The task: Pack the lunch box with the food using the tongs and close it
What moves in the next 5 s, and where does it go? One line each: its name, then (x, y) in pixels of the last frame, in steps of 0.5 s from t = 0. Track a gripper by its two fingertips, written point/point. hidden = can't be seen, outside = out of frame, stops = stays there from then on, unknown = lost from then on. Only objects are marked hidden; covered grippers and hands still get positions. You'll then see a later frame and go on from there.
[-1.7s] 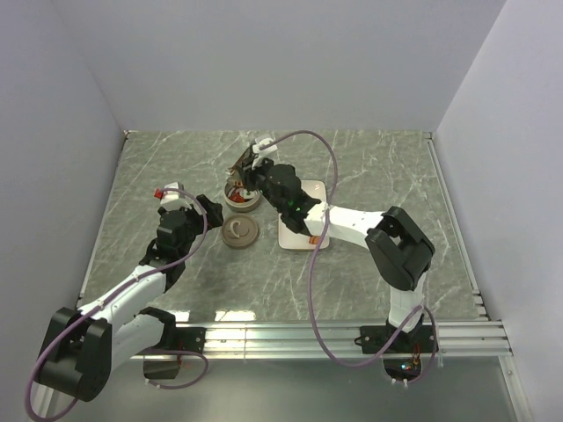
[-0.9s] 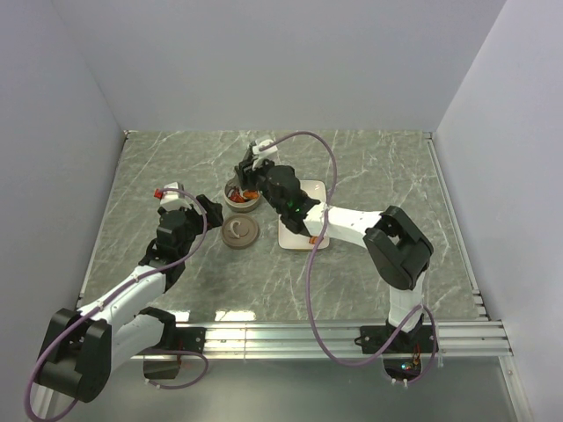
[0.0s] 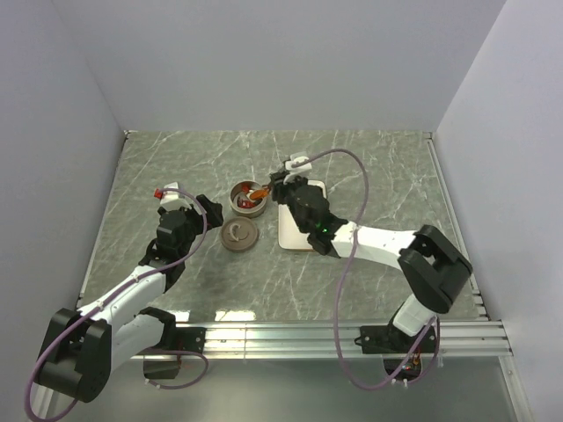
metal tongs: (279, 179) (307, 192) (327, 205) (323, 207) (324, 211) (322, 215) (315, 217) (316, 215) (279, 192) (248, 171) (251, 169)
striped meat piece: hidden hidden (316, 239) (316, 239) (316, 239) (316, 239) hidden hidden hidden hidden (241, 197)
robot's right gripper: (272, 174)/(284, 171) (298, 183)/(310, 180) (324, 203)/(338, 204) (319, 205)/(333, 206) (321, 203)/(335, 205) (316, 215)/(330, 214) (309, 220)/(323, 218) (311, 218)/(320, 217) (268, 175)/(276, 172) (240, 171)/(249, 167) (238, 169)/(254, 162)

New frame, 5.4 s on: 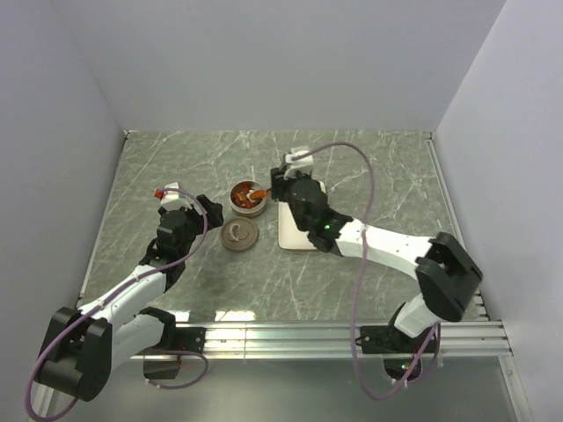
metal tongs: (282, 177) (310, 184) (314, 190) (317, 182) (319, 179) (320, 183) (323, 183) (323, 183) (324, 184) (325, 181) (331, 168)
robot's right gripper: (273, 173)/(291, 169) (308, 182)/(327, 185) (310, 192)/(328, 195) (309, 191)/(327, 195) (308, 193)/(326, 196) (321, 158)/(343, 162) (318, 160)/(337, 163) (309, 164)/(327, 166) (310, 171)/(327, 173) (313, 174)/(320, 174) (327, 150)/(334, 151)

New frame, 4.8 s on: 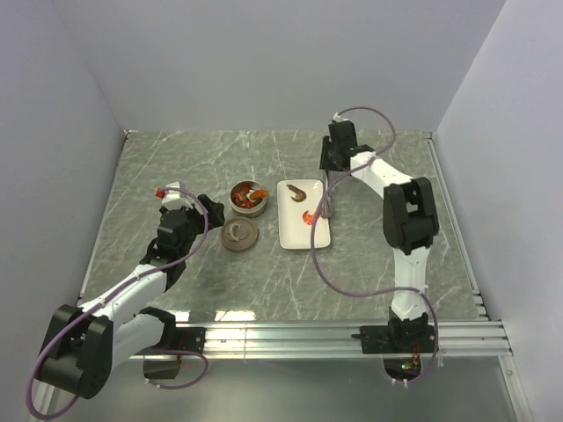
metal tongs: (327, 178) (335, 163) (333, 176) (325, 190) (318, 196) (318, 193) (317, 191) (316, 187) (315, 181) (314, 180) (307, 175)
robot's right gripper: (322, 165)/(329, 166) (334, 155)/(342, 156) (341, 158)/(349, 159) (321, 182)/(333, 183) (316, 184)/(328, 186) (317, 176)/(328, 180) (319, 180)/(329, 184) (318, 175)/(328, 179) (319, 168)/(329, 172) (321, 171)/(325, 172) (317, 168)/(317, 168)

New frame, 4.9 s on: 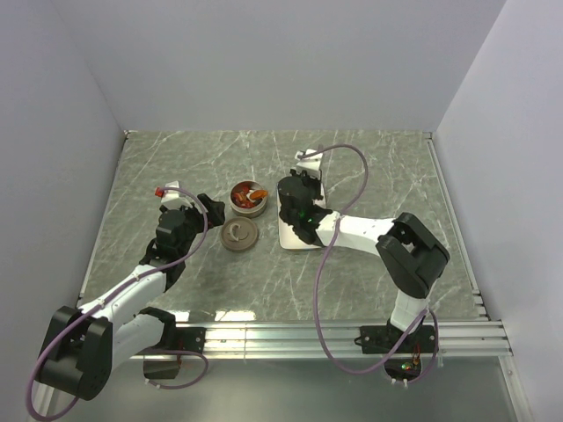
metal tongs: (309, 178) (296, 158) (266, 157) (249, 156) (244, 158) (248, 158) (270, 156) (301, 151) (297, 161) (292, 159) (292, 161)
robot's right gripper: (319, 170)/(319, 170) (296, 146)/(297, 147) (257, 137)/(257, 137) (243, 140)/(243, 140) (232, 150)/(241, 147) (234, 151)/(245, 148) (263, 141)/(275, 140) (298, 139)/(309, 138) (290, 151)/(299, 148) (287, 148)/(296, 145) (286, 149)/(294, 147)

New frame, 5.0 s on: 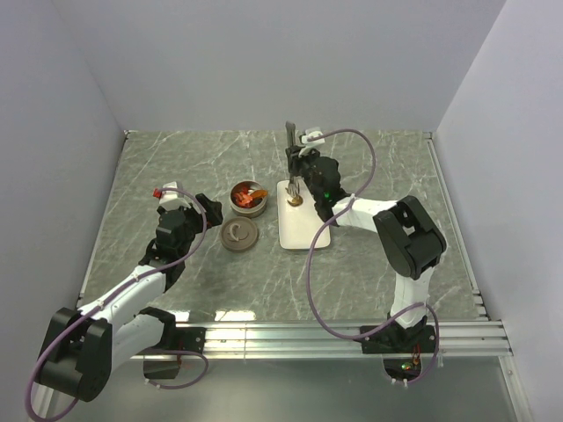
metal tongs: (292, 161) (289, 164) (292, 157) (255, 155) (238, 156) (240, 159) (258, 150) (265, 160) (263, 167) (250, 161) (261, 169)
dark brown shrimp: (294, 198) (291, 200) (289, 193) (257, 192) (246, 195) stops
robot's right gripper: (286, 149)/(293, 147) (285, 153)/(290, 152) (288, 145)/(294, 144) (249, 144)/(254, 142) (232, 147)/(236, 145) (235, 150)/(240, 147) (253, 139)/(259, 137) (263, 148)/(269, 147) (260, 158)/(264, 157) (247, 155)/(251, 153) (263, 162)/(267, 161)

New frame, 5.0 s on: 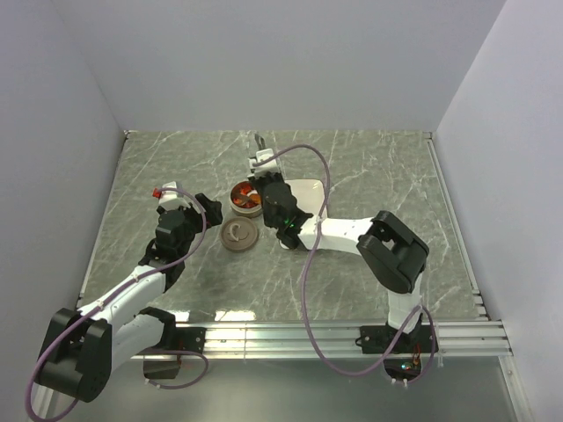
metal tongs: (262, 170) (262, 169) (260, 168) (256, 167) (252, 166) (253, 165) (254, 161) (262, 165) (265, 162) (262, 159) (286, 165)
robot's right gripper: (264, 162)/(268, 161) (262, 161)/(266, 160) (256, 165)/(260, 164) (251, 160)/(254, 159) (248, 160)/(251, 159) (252, 157)/(255, 156) (246, 150)/(249, 149) (263, 154)/(266, 153) (261, 155)/(264, 155) (258, 150)/(261, 149) (276, 156)/(279, 155)

